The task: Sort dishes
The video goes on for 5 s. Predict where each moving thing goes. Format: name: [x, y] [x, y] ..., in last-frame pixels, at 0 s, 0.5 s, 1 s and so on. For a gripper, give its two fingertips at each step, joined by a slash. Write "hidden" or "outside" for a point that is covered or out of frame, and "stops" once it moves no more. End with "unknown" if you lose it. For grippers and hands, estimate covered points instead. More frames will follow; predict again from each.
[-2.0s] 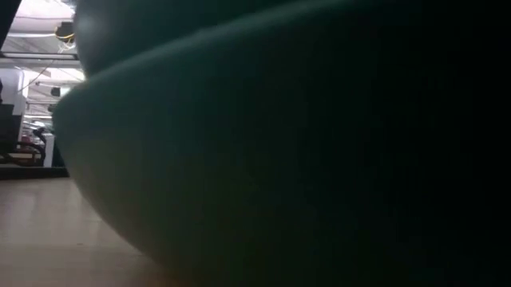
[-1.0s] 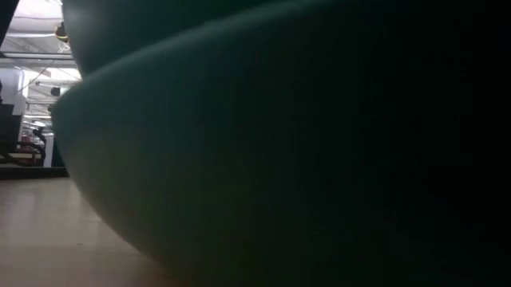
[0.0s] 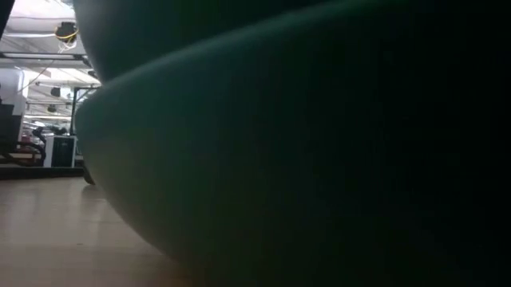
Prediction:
green bowl: [305, 56] [310, 86] [311, 92] [327, 127] [349, 151] [367, 167] [364, 166] [361, 164] [362, 157] [369, 153] [376, 160]
green bowl: [334, 153] [334, 153] [334, 153] [345, 187] [357, 213] [367, 231] [364, 229] [361, 226] [363, 219] [370, 213] [379, 216]
black robot gripper: outside outside outside [248, 179]/[224, 179] [254, 199]/[230, 195] [259, 219]/[235, 211] [256, 217]/[232, 210] [253, 216]/[229, 209] [252, 212]/[228, 206] [265, 209]/[238, 202] [283, 210]/[255, 203]

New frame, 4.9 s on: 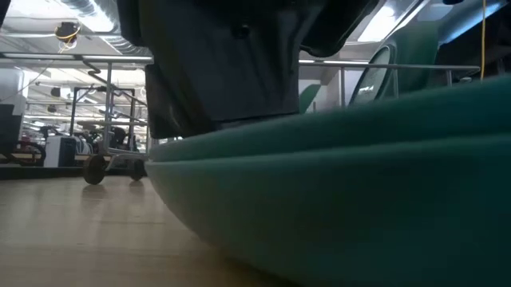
green bowl: [379, 158] [363, 167] [409, 108] [427, 53] [437, 25] [442, 20] [440, 20] [431, 28] [418, 41] [407, 48] [404, 28]
green bowl: [382, 214] [367, 227] [416, 210] [459, 194] [477, 187] [472, 187] [460, 187] [455, 187] stops
black robot gripper: [283, 210]/[255, 203] [281, 209]/[252, 203] [331, 134]/[306, 135] outside outside outside outside outside outside outside outside

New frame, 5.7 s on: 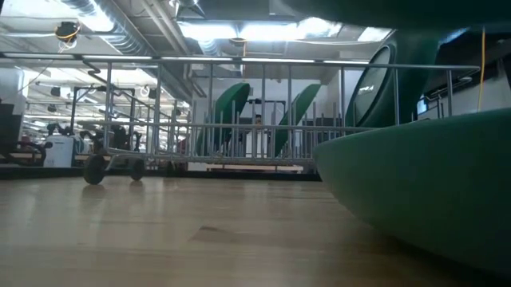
green bowl: [399, 0] hidden [391, 0] hidden hidden hidden hidden hidden [279, 13] [267, 26] [268, 27]

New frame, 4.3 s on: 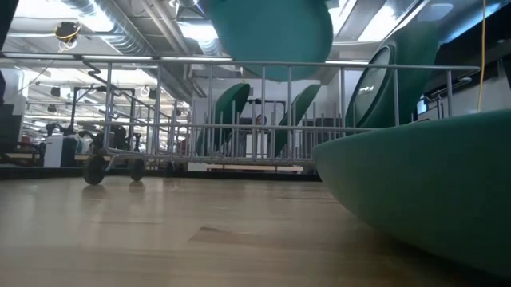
green bowl: [267, 22] [267, 30] [268, 23] [269, 17] [262, 17] [236, 34] [230, 38] stops
black robot gripper: outside [224, 3]/[227, 6] outside outside outside [185, 2]/[190, 5] [182, 1]/[187, 4] [180, 1]/[185, 3] [178, 0]/[184, 3] [176, 0]/[182, 2] outside

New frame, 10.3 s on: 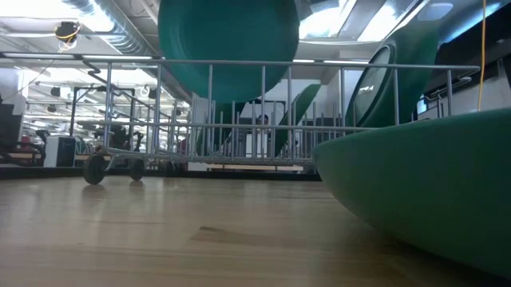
green bowl: [228, 34] [228, 34] [226, 31] [216, 17] [204, 3] [204, 12] stops

